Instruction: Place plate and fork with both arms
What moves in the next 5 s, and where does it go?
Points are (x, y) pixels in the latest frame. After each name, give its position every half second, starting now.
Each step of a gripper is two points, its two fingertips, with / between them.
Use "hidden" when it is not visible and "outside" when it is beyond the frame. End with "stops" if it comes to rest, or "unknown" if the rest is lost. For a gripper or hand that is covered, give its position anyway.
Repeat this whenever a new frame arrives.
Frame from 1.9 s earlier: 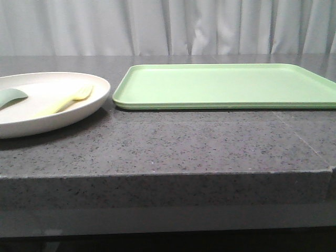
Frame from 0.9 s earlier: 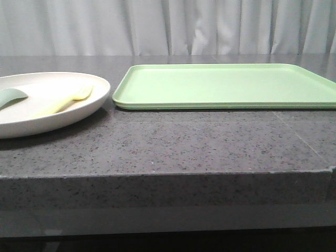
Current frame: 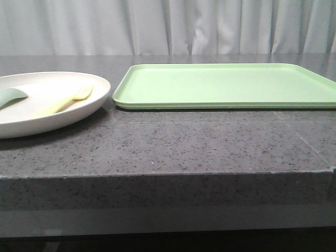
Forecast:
cream round plate: (42, 104) (42, 104) (42, 104) (42, 104) (42, 104) (42, 104) (42, 104) (39, 103) (44, 91) (58, 52) (126, 26)
yellow plastic fork: (64, 102) (64, 102) (64, 102) (64, 102) (64, 102) (64, 102) (63, 102) (60, 102) (65, 91) (86, 50) (160, 24)
gray-green spoon: (7, 98) (7, 98) (7, 98) (7, 98) (7, 98) (7, 98) (7, 98) (7, 97) (10, 85) (27, 50) (99, 27)
robot's left gripper: outside outside outside outside outside outside outside outside outside outside (81, 36)/(82, 35)

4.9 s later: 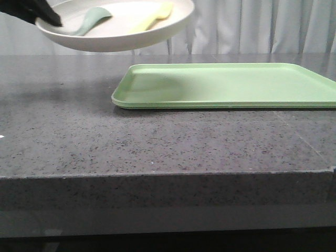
cream round plate: (116, 22) (161, 38) (206, 53) (224, 64) (224, 71) (225, 79) stops
yellow plastic fork: (151, 20) (190, 36) (230, 52) (246, 63) (246, 71) (247, 79) stops
gray-green spoon: (89, 23) (133, 40) (176, 57) (194, 67) (194, 72) (195, 77) stops
robot's left gripper: (52, 31)/(54, 30) (149, 59)/(150, 58) (169, 73)/(170, 72) (167, 78)/(168, 78) (169, 91)/(179, 85) (148, 62)/(168, 51) (116, 15)/(117, 15) outside outside outside outside
robot's right gripper: outside outside outside outside outside outside outside outside outside outside (329, 2)/outside

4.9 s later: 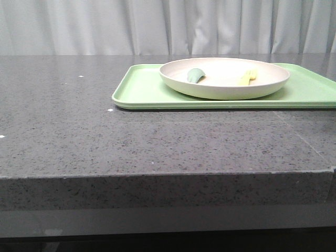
yellow plastic fork: (247, 79) (247, 79) (247, 79) (246, 78) (245, 77) (243, 76) (288, 47) (311, 58) (313, 72) (314, 78) (314, 81)
robot's right gripper: outside (253, 54)/(292, 61) (240, 86)/(277, 91) (244, 87)/(273, 91) (256, 90)/(263, 91) (257, 90)/(262, 91) (292, 44)/(297, 45) (329, 69)/(335, 69) (329, 88)/(335, 88) (329, 89)/(335, 90) (327, 90)/outside

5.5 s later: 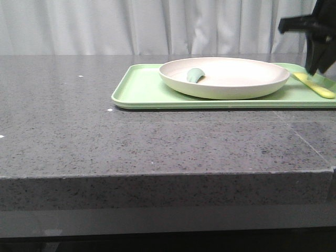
robot's right gripper: (331, 80)/outside outside outside outside outside stops

